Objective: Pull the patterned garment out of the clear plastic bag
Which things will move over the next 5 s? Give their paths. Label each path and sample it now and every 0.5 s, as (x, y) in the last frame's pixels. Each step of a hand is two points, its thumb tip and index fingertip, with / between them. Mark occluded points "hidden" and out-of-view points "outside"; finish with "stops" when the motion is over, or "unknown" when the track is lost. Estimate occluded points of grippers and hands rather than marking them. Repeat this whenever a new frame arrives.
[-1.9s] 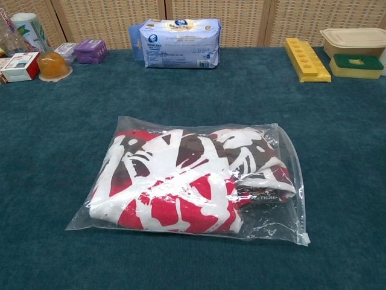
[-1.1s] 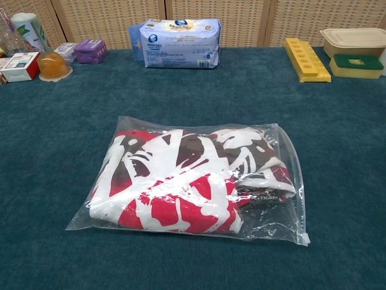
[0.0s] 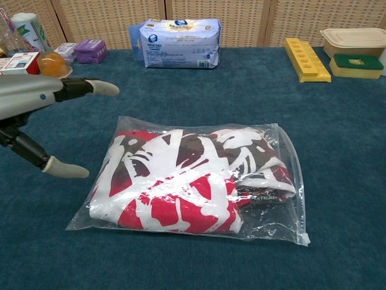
clear plastic zip bag: (194, 181) (195, 180) (210, 169) (214, 171) (214, 171) (214, 171) (215, 172) (214, 167) (212, 144) (232, 65) (229, 63)
red, white and brown patterned garment: (188, 179) (189, 178) (207, 162) (213, 162) (213, 162) (213, 162) (214, 163) (214, 160) (212, 140) (230, 65) (227, 63)
left robot hand: (87, 173)/(118, 91) (115, 186)/(134, 115) (147, 126)/(160, 63) (124, 95)/(156, 21) (142, 140)/(204, 79) (173, 167)/(248, 117) (198, 183)/(270, 141) (215, 191)/(266, 152) (229, 160)/(258, 116) (239, 77)/(250, 17) (233, 72)/(241, 7)

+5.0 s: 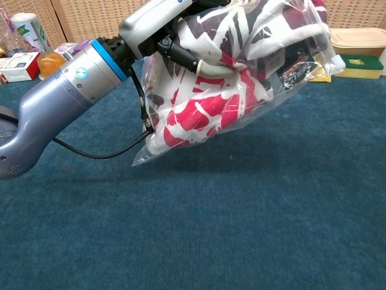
clear plastic zip bag: (229, 63) (253, 72) (274, 78) (288, 78) (293, 71) (294, 75) (294, 79) (289, 83) (279, 88) (277, 111) (278, 118)
red, white and brown patterned garment: (227, 63) (251, 71) (271, 75) (286, 75) (291, 69) (292, 72) (291, 77) (288, 81) (279, 85) (273, 112) (275, 118)
left robot hand: (233, 72)/(241, 7) (258, 82)/(266, 15) (278, 87)/(286, 23) (292, 88)/(300, 22) (298, 83)/(305, 17) (299, 86)/(306, 19) (300, 89)/(308, 24) (298, 92)/(306, 25) (286, 94)/(294, 32) (275, 115)/(306, 48) (232, 87)/(264, 6)
right robot hand: outside outside (385, 57)/(363, 13) outside outside outside (377, 63)/(357, 18) (374, 66)/(368, 21) (369, 68)/(368, 29) (365, 69)/(346, 48) (370, 77)/(354, 58)

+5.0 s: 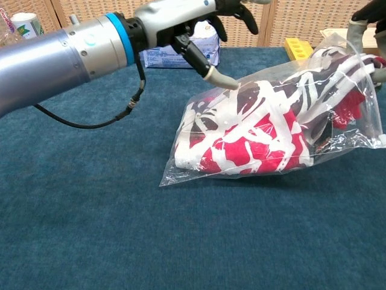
clear plastic zip bag: (277, 117) (280, 125) (282, 127) (283, 129) (284, 129) (278, 126) (240, 117) (193, 115) (128, 121) (92, 134) (81, 137)
red, white and brown patterned garment: (274, 118) (279, 125) (282, 126) (284, 127) (288, 128) (290, 123) (281, 109) (287, 97) (308, 103) (321, 119) (324, 127)
left robot hand: (237, 86)/(270, 2) (160, 101)/(185, 68) (173, 106)/(190, 84) (189, 110)/(197, 95) (194, 112)/(193, 102) (183, 106)/(179, 99) (144, 95)/(139, 91) (98, 81)/(94, 77) (41, 68)/(35, 64) (6, 79)/(7, 72) outside
right robot hand: (369, 76)/(353, 57) (376, 85)/(365, 70) (379, 89)/(369, 73) (382, 91)/(373, 75) (384, 91)/(376, 75) (385, 87)/(380, 71) outside outside outside outside outside

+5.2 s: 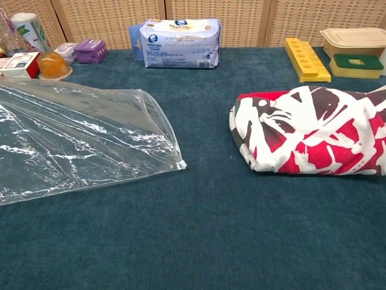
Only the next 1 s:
clear plastic zip bag: (75, 138) (65, 154) (65, 154)

